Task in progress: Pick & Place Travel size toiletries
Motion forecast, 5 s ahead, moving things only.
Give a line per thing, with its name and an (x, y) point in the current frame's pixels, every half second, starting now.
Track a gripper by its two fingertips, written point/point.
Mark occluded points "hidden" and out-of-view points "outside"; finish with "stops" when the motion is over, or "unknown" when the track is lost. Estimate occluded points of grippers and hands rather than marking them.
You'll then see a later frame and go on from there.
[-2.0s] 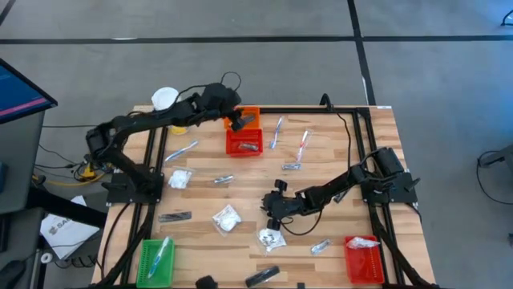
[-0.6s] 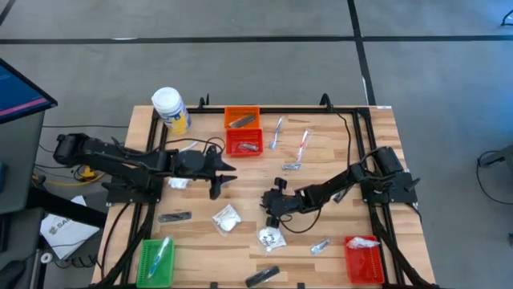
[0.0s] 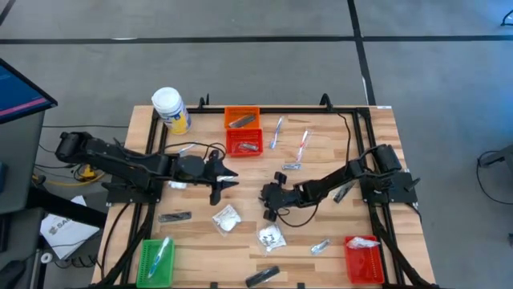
dark comb in clear wrapper: (344, 191) (344, 191) (344, 191) (344, 191) (344, 191) hidden hidden hidden (281, 191) stops
robot's left gripper: (238, 175)/(239, 182) (243, 177)/(243, 184) (244, 177)/(245, 184) (244, 177)/(245, 184) (245, 177)/(245, 184) (245, 177)/(245, 184) (245, 177)/(246, 184) (245, 177)/(246, 184) (247, 183)/(248, 189) (268, 198)/(268, 198) (276, 206)/(276, 206)
robot's right gripper: (259, 198)/(261, 192) (270, 204)/(272, 198) (290, 187)/(292, 183) (334, 171)/(334, 171) (342, 180)/(342, 180) (343, 188)/(343, 188) (325, 187)/(325, 187) (297, 191)/(297, 191) (279, 190)/(279, 190) (286, 183)/(286, 183) (293, 178)/(293, 178)

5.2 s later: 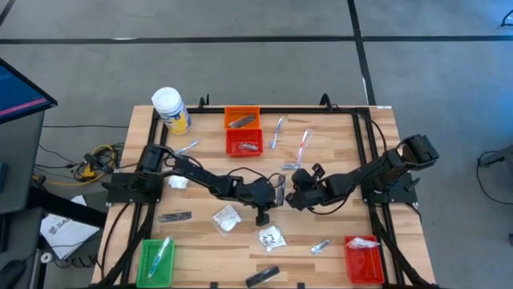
dark comb in clear wrapper: (281, 190) (281, 190) (281, 190) (272, 191) (264, 191) (263, 190) (258, 186) (256, 186) (256, 185) (248, 183) (246, 181)
white toiletry packet: (362, 242) (362, 242) (362, 242) (362, 247) (362, 252) (361, 256) stops
robot's left gripper: (277, 206)/(277, 206) (274, 204)/(274, 204) (277, 202)/(277, 202) (264, 205)/(264, 205) (255, 205)/(255, 205) (254, 203)/(254, 203) (248, 195)/(248, 195) (255, 194)/(255, 194) (260, 202)/(260, 202) (238, 190)/(238, 190) (241, 174)/(241, 174)
robot's right gripper: (292, 179)/(292, 179) (291, 179)/(291, 179) (291, 179)/(291, 179) (291, 181)/(291, 181) (283, 189)/(283, 189) (283, 190)/(283, 190) (283, 190)/(283, 190) (278, 190)/(278, 190) stops

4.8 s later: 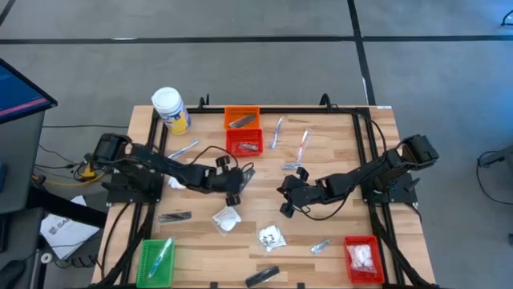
dark comb in clear wrapper: (244, 181) (248, 181) (252, 203) (251, 204) (252, 203) (255, 197) stops
robot's left gripper: (241, 177)/(241, 177) (246, 174)/(246, 174) (256, 189)/(256, 189) (252, 200)/(252, 200) (250, 206)/(250, 206) (256, 199)/(256, 199) (253, 195)/(253, 195) (246, 189)/(246, 189) (244, 189)/(244, 189) (250, 192)/(250, 192) (251, 190)/(251, 190)
robot's right gripper: (277, 190)/(277, 190) (277, 190)/(277, 190) (278, 190)/(278, 190) (276, 193)/(276, 193) (276, 193)/(276, 193) (276, 193)/(276, 193) (270, 201)/(270, 200) (262, 207)/(262, 206) (259, 203)/(259, 202) (260, 207)/(261, 200) (262, 208)/(263, 200)

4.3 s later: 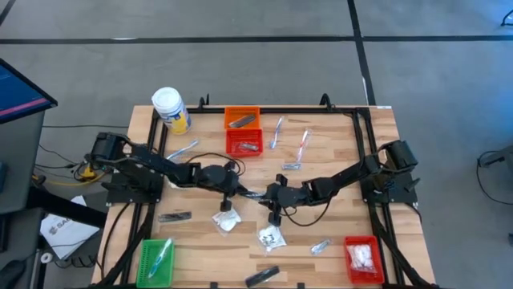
dark comb in clear wrapper: (253, 196) (255, 195) (256, 194) (257, 192) (257, 192) (257, 192) (255, 189) (252, 185) (248, 180) (248, 163) (248, 134)
robot's left gripper: (247, 191)/(247, 191) (252, 191)/(252, 191) (250, 190)/(250, 190) (250, 190)/(250, 190) (250, 190)/(250, 190) (250, 190)/(250, 190) (250, 190)/(250, 190) (244, 174)/(244, 174) (225, 163)/(225, 163) (224, 162)/(224, 162) (210, 150)/(210, 150)
robot's right gripper: (259, 203)/(260, 199) (262, 209)/(262, 201) (261, 206)/(262, 198) (259, 206)/(260, 197) (257, 201)/(259, 193) (257, 195)/(259, 188) (259, 192)/(259, 190) (260, 195)/(260, 194) (257, 185)/(257, 185) (250, 168)/(250, 168) (251, 120)/(251, 120)

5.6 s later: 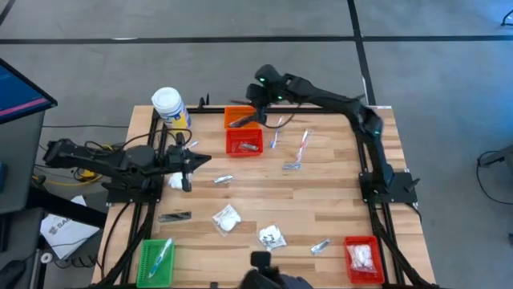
dark comb in clear wrapper: (242, 103) (242, 111) (242, 111) (241, 111) (242, 116) (242, 123) stops
robot's left gripper: (212, 157)/(212, 157) (217, 161)/(217, 161) (217, 161)/(217, 161) (216, 160)/(216, 160) (215, 144)/(215, 144) (217, 150)/(217, 150) (218, 158)/(218, 158) (217, 168)/(217, 168) stops
robot's right gripper: (249, 103)/(249, 103) (248, 111)/(248, 111) (245, 110)/(245, 110) (245, 111)/(245, 110) (245, 113)/(245, 112) (244, 109)/(244, 106) (247, 127)/(247, 123) (246, 171)/(245, 166) (235, 203)/(234, 199) (222, 202)/(223, 197) (274, 204)/(274, 199)

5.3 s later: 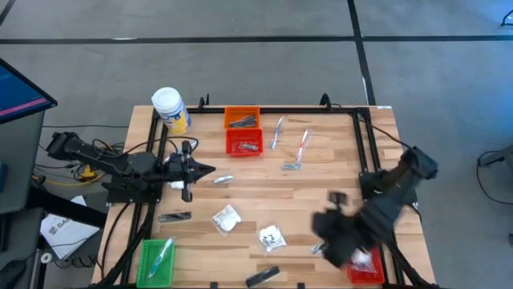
robot's left gripper: (216, 168)/(216, 168) (219, 166)/(219, 166) (234, 156)/(234, 156) (246, 161)/(246, 161) (246, 171)/(246, 171) stops
robot's right gripper: (320, 227)/(321, 222) (358, 262)/(360, 257) (361, 263)/(363, 258) (355, 274)/(356, 269) (359, 279)/(360, 275) (365, 278)/(365, 274) (365, 276)/(365, 271) (364, 274)/(364, 269) (367, 273)/(367, 269) (368, 266)/(368, 266) (369, 255)/(369, 255)

